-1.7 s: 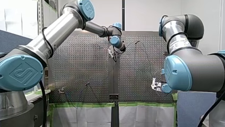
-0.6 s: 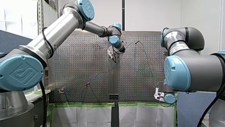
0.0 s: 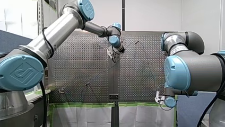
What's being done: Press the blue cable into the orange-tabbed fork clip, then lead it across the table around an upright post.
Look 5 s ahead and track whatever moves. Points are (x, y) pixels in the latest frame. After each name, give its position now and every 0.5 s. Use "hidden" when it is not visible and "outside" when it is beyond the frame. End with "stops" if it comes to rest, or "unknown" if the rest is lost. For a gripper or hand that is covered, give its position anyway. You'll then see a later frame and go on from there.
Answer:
robot's left gripper: (122, 50) (122, 51) (123, 54) (124, 49) (130, 41) (133, 38) (132, 38) (130, 38) (130, 38) (127, 35) (122, 28)

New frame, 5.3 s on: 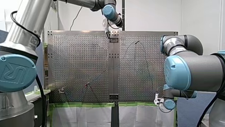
robot's left gripper: (121, 23) (116, 15) (116, 24) (114, 35) (111, 41) (109, 47) (106, 53) (103, 58) (100, 66) (95, 74) (94, 74)

